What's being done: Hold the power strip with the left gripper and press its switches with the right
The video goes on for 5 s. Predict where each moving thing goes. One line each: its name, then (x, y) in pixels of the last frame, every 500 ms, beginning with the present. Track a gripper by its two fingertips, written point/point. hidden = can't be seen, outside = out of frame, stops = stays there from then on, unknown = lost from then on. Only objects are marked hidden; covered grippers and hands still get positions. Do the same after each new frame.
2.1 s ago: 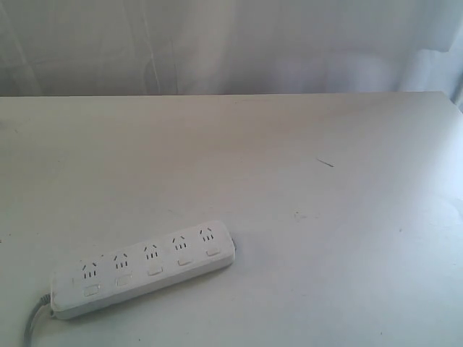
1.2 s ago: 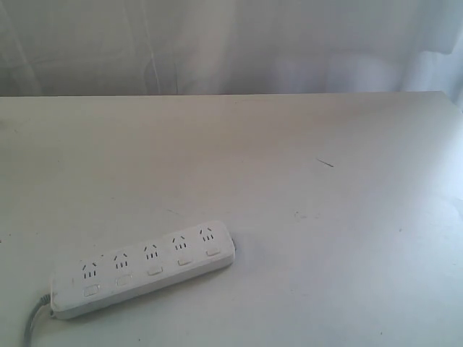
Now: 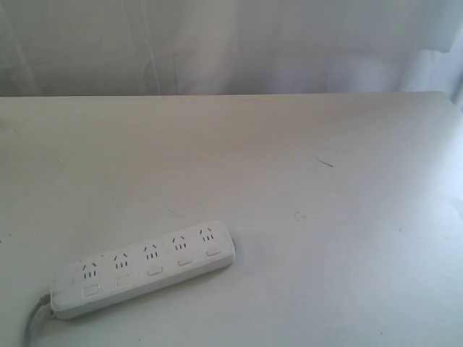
robot's left gripper: outside outside outside outside outside outside (49, 225)/(54, 240) (94, 215)/(108, 296) (130, 185)/(139, 257) (136, 197)/(148, 265) (146, 208)/(157, 276)

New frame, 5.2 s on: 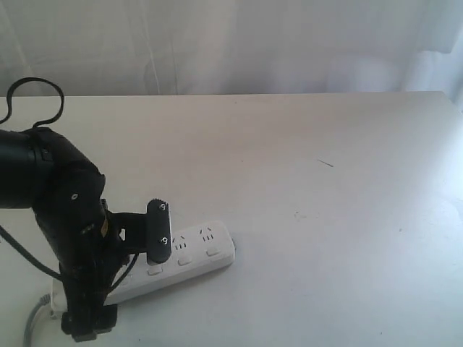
white power strip: (143, 270) (143, 270) (144, 269) (153, 261) (208, 273) (221, 279) (220, 276) (217, 267) (227, 279) (233, 286) (234, 286)
robot's left gripper: (145, 203)/(152, 272) (132, 192)/(147, 257) (137, 202)/(152, 265) (152, 200)/(161, 254) (210, 191)/(201, 250) (219, 203)/(211, 263) (219, 204)/(211, 263) (201, 200)/(203, 257) (218, 214)/(215, 274) stops
robot's right gripper: outside outside outside outside outside outside outside outside outside (446, 151)/(446, 151) (327, 235)/(327, 235)

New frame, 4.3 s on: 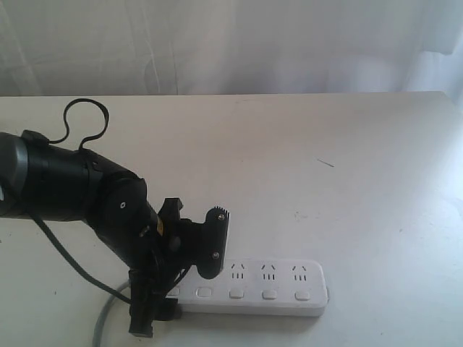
robot's left gripper: (218, 215)/(216, 275) (218, 215)/(216, 275) (219, 215)/(217, 275) (219, 215)/(217, 275) (219, 215)/(217, 275) (219, 216)/(217, 276) (219, 217)/(218, 277) (219, 218)/(218, 278) (219, 219)/(219, 280) (216, 222)/(218, 281) (211, 223)/(216, 281)
robot's right gripper: outside (347, 217)/(348, 217) (313, 260)/(313, 260) (267, 272)/(267, 272) (243, 281)/(243, 281) (232, 292)/(232, 292) (236, 278)/(236, 278) (233, 287)/(233, 287) (225, 292)/(225, 292) (236, 281)/(236, 281) (234, 288)/(234, 288)

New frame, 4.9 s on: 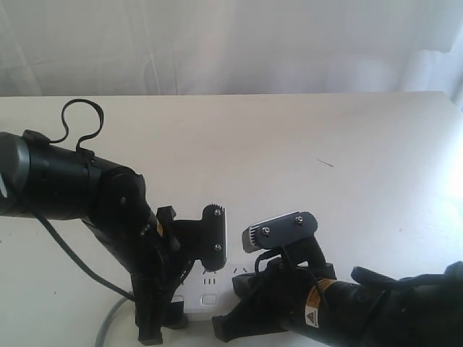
robot's right gripper: (236, 286)/(236, 286) (231, 293)/(231, 293) (226, 286)/(226, 286) (235, 290)/(235, 290) (234, 291)/(234, 291) (235, 285)/(235, 285) (238, 296)/(239, 296) (238, 297)/(238, 297) (238, 301)/(239, 301) (231, 301)/(231, 301) (255, 274)/(255, 274)

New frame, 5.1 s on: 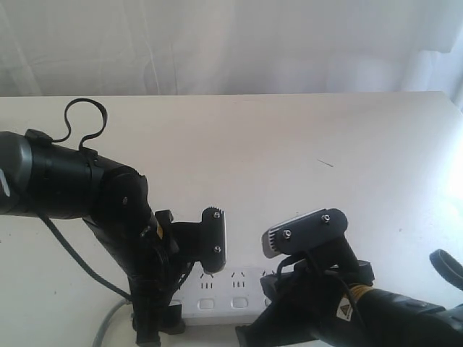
robot's right gripper: (264, 281)/(264, 280) (275, 282)/(275, 282) (270, 292)/(270, 291) (268, 293)/(268, 293) (268, 295)/(268, 295) (266, 296)/(266, 296) (259, 268)/(259, 268) (296, 278)/(296, 278) (300, 293)/(300, 293) (300, 282)/(300, 282) (295, 290)/(295, 290)

